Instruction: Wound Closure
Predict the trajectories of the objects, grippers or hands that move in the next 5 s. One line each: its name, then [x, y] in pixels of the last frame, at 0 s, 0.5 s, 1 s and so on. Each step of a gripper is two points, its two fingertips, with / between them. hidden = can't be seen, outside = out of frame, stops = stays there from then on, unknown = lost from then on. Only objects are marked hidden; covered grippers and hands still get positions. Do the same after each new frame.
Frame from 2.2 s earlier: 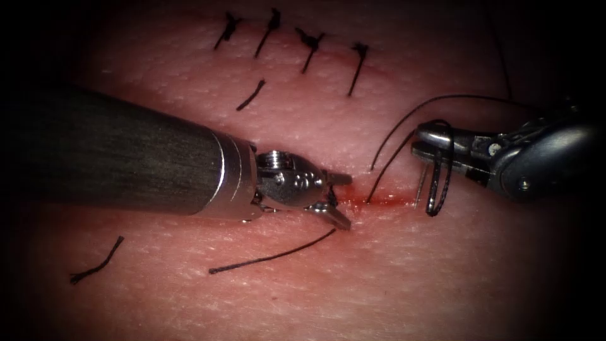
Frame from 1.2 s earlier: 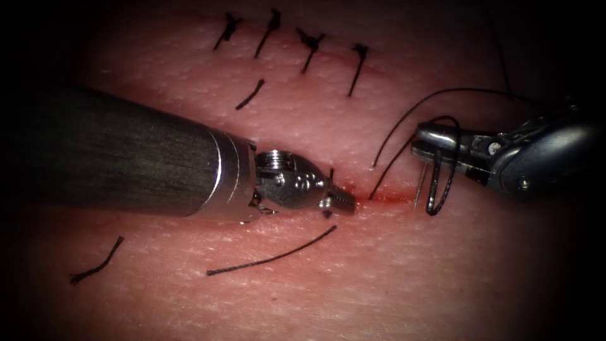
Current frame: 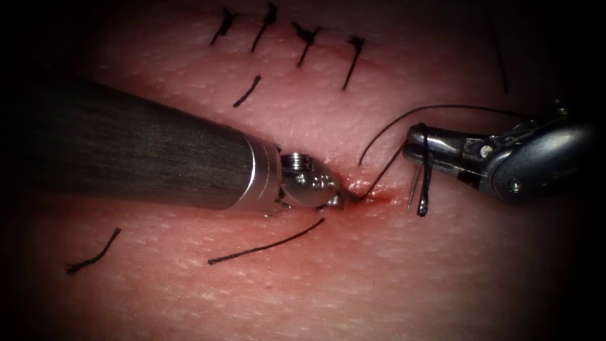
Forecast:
curved suture needle: [419, 174] [416, 175] [414, 174] [393, 157] [372, 158] [364, 165] [354, 181] [345, 196] [356, 194] [367, 177] [372, 171]
black suture thread: [423, 136] [419, 139] [415, 130] [404, 123] [392, 122] [390, 123] [390, 127] [390, 132] [403, 128] [412, 116] [415, 113]
left gripper: [358, 198]/[356, 205] [350, 204]/[348, 210] [347, 200]/[346, 207] [345, 200]/[343, 206] [341, 199]/[340, 205] [340, 197]/[338, 204] [339, 194]/[336, 203] [338, 190]/[335, 201] [320, 168]/[318, 230] [328, 191]/[328, 237] [337, 212]/[335, 245]
right gripper: [409, 134]/[404, 151] [405, 135]/[401, 152] [406, 131]/[401, 151] [391, 113]/[384, 133] [368, 115]/[362, 135] [360, 124]/[355, 143] [349, 144]/[343, 162] [337, 163]/[331, 181] [351, 161]/[347, 179] [363, 144]/[357, 162] [366, 136]/[361, 154]

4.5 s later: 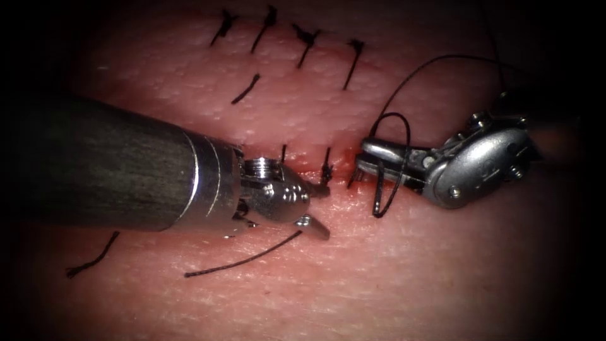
curved suture needle: [367, 177] [372, 171] [377, 164] [380, 157] [377, 146] [373, 143] [368, 141] [373, 142] [374, 148] [366, 171] [358, 203]
black suture thread: [412, 116] [415, 113] [417, 109] [418, 107] [411, 107] [406, 104] [401, 100] [403, 101] [401, 105] [392, 126] [396, 144]
left gripper: [328, 191]/[328, 237] [337, 212]/[335, 245] [346, 233]/[343, 253] [353, 250]/[350, 260] [354, 253]/[350, 264] [352, 256]/[349, 267] [350, 259]/[347, 269] [350, 259]/[346, 270] [348, 260]/[344, 271] [344, 264]/[340, 274] [340, 269]/[336, 279]
right gripper: [363, 144]/[357, 162] [366, 136]/[361, 154] [369, 127]/[365, 146] [371, 117]/[367, 137] [366, 103]/[362, 122] [358, 95]/[355, 111] [349, 89]/[347, 101] [355, 93]/[353, 100] [355, 102]/[353, 106] [345, 131]/[343, 134] [337, 169]/[336, 173]

